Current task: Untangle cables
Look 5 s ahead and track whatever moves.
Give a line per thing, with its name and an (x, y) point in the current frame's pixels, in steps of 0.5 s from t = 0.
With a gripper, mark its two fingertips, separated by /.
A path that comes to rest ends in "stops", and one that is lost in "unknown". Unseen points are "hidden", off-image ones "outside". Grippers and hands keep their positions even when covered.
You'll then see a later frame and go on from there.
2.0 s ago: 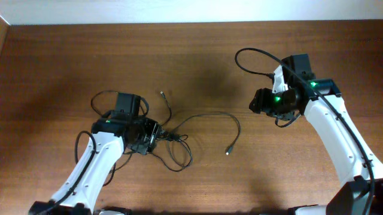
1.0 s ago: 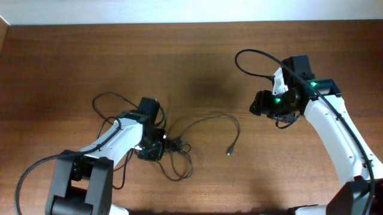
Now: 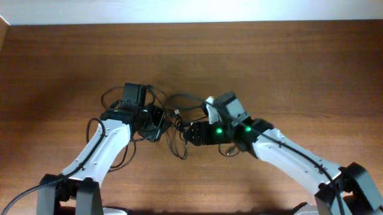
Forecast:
tangled black cables: (169, 120) (179, 117) (189, 116) (185, 113) (161, 107) (161, 107) (161, 107) (161, 107) stops
robot's left gripper: (170, 124)/(170, 124) (185, 121)/(185, 121) (209, 111)/(209, 111) (179, 97)/(179, 97) (140, 93)/(140, 93) (164, 122)/(178, 109) (146, 106)/(157, 91) (153, 120)/(155, 114) (147, 138)/(156, 124) (156, 132)/(156, 132) (165, 115)/(165, 115)
robot's right gripper: (185, 135)/(199, 135) (196, 125)/(197, 125) (211, 105)/(212, 105) (227, 118)/(227, 118) (263, 124)/(270, 128) (228, 118)/(240, 121) (228, 118)/(240, 121) (228, 118)/(240, 121) (228, 118)/(240, 121) (226, 119)/(239, 123) (189, 123)/(202, 126)

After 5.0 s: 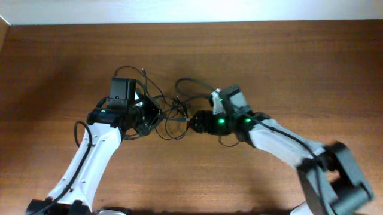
tangled black cables: (164, 108) (167, 106) (134, 95) (156, 99) (178, 103) (208, 91) (206, 99) (200, 96) (204, 102) (208, 109) (209, 114)
robot's left gripper: (165, 115)/(165, 115) (160, 91)/(160, 91) (116, 81)/(116, 81) (139, 119)/(160, 109) (176, 113)/(183, 109) (206, 83)/(206, 83) (207, 91)/(207, 91) (201, 82)/(201, 82) (159, 70)/(159, 70) (208, 90)/(208, 91) (176, 110)/(191, 105)
robot's right gripper: (189, 123)/(202, 126) (200, 126)/(200, 126) (265, 109)/(266, 110) (255, 114)/(260, 116) (254, 114)/(261, 117) (252, 116)/(260, 119) (224, 96)/(232, 97) (231, 101)/(231, 101) (271, 110)/(271, 110) (242, 110)/(243, 111) (247, 117)/(250, 118)

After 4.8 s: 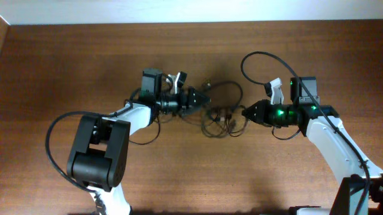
tangled black cables: (211, 113) (206, 115) (200, 116) (198, 113) (203, 115) (215, 104) (215, 111) (205, 107) (178, 96) (172, 104) (174, 112)
robot's left gripper: (200, 106)/(209, 99) (165, 85)/(168, 84) (128, 88)/(155, 78) (112, 94)/(138, 81) (112, 98)/(138, 84) (113, 98)/(138, 84) (166, 86)/(183, 86) (216, 95)/(226, 104) (173, 85)/(173, 85) (162, 91)/(162, 91) (177, 99)/(177, 99)
robot's right gripper: (243, 113)/(246, 114) (239, 114)/(244, 115) (209, 118)/(226, 115) (204, 123)/(208, 119) (213, 113)/(213, 113) (255, 96)/(255, 96) (238, 108)/(238, 108) (237, 110)/(237, 110) (246, 112)/(246, 112) (200, 109)/(204, 108) (184, 101)/(188, 98)

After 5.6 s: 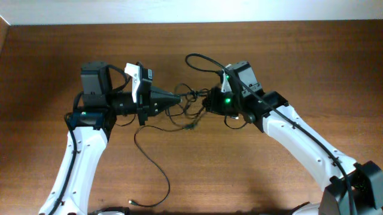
tangled black cables: (178, 122) (160, 119) (166, 124) (170, 124) (166, 122) (168, 121) (170, 120) (171, 119) (171, 119) (189, 110) (206, 102)
robot's left gripper: (179, 99)/(179, 99) (150, 88)/(150, 88) (163, 91)/(163, 91) stops
robot's right gripper: (206, 103)/(207, 103) (246, 104)/(246, 104) (195, 91)/(197, 87) (177, 95)/(180, 93) (180, 89)/(180, 89) (215, 92)/(220, 94) (190, 99)/(197, 96) (191, 85)/(200, 83) (182, 89)/(191, 87) (262, 69)/(270, 70) (313, 84)/(325, 91)

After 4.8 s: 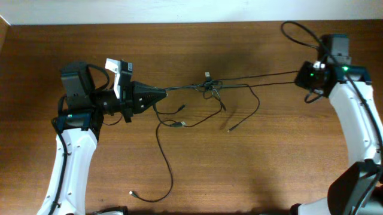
tangled black cables: (207, 103) (203, 100) (146, 121) (166, 128) (171, 130) (176, 133) (183, 127) (191, 117) (184, 116) stops
robot's left gripper: (165, 94)/(165, 94) (147, 84)/(147, 84) (97, 97)/(97, 97) (153, 93)/(153, 93) (153, 94)/(153, 94) (164, 95)/(164, 95) (140, 99)/(140, 99) (177, 95)/(177, 95) (151, 91)/(164, 92) (145, 120)/(152, 108) (167, 109)/(167, 109)
robot's right gripper: (302, 79)/(312, 83) (312, 88)/(325, 97) (341, 99)/(357, 111) (246, 93)/(256, 95) (198, 115)/(204, 107) (181, 105)/(181, 105) (254, 65)/(254, 65) (245, 82)/(258, 77) (213, 99)/(225, 95) (210, 104)/(226, 98) (211, 103)/(227, 99)

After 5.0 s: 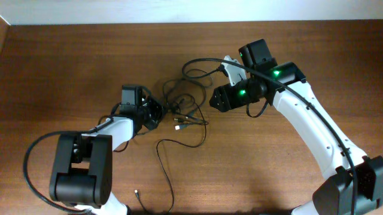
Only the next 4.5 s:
tangled black cables: (184, 116) (174, 117) (171, 119) (166, 122) (156, 129) (150, 135) (154, 138) (158, 133) (166, 128) (178, 123)
robot's left gripper: (167, 109)/(167, 109) (156, 96)/(156, 96) (156, 95)/(156, 95) (154, 105)/(154, 105) (152, 112)/(152, 112) (125, 131)/(130, 122) (144, 129)/(147, 125) (136, 152)/(145, 137) (159, 122)/(159, 122) (168, 107)/(168, 107)
robot's right gripper: (211, 103)/(227, 99) (189, 123)/(201, 111) (172, 115)/(182, 106) (173, 105)/(173, 104) (191, 98)/(191, 98) (238, 79)/(245, 79) (231, 96)/(252, 94) (228, 105)/(249, 103) (223, 103)/(245, 102) (216, 103)/(234, 102)

